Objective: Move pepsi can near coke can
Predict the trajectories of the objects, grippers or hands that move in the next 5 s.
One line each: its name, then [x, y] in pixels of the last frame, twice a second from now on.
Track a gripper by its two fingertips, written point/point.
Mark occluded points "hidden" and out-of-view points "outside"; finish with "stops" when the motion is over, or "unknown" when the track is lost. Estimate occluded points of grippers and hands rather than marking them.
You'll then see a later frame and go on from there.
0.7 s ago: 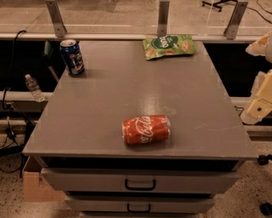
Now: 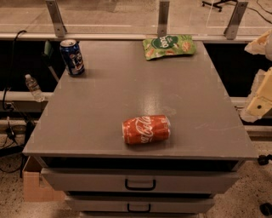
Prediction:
blue Pepsi can: [73, 58] [73, 58] [73, 58] [73, 58] [73, 58] [73, 58] [73, 58] [73, 58] [73, 58] [74, 57] [76, 53]
robot gripper: [245, 116]/[247, 49] [205, 100]/[208, 40] [179, 91]/[184, 34] [159, 86]/[167, 30] [136, 80]/[148, 27] [107, 73]/[123, 27] [76, 69]/[91, 31] [67, 67]/[82, 37] [61, 66]/[75, 41] [60, 63]/[70, 44] [65, 56]/[71, 45]

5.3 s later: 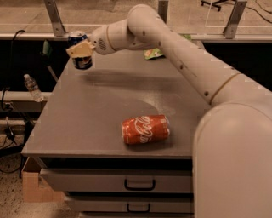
blue Pepsi can: [80, 50] [98, 60] [118, 72] [134, 77] [145, 83] [150, 91] [148, 97] [145, 97] [146, 98] [152, 99] [152, 99]
robot gripper: [69, 52]/[76, 43] [87, 63]/[93, 52] [108, 75]/[113, 62] [124, 81]/[128, 67] [136, 89]/[139, 72] [141, 98]/[144, 80] [140, 106]/[142, 85] [137, 107]/[139, 85] [138, 110]/[138, 85] [154, 116]/[152, 73] [172, 110]/[174, 63]

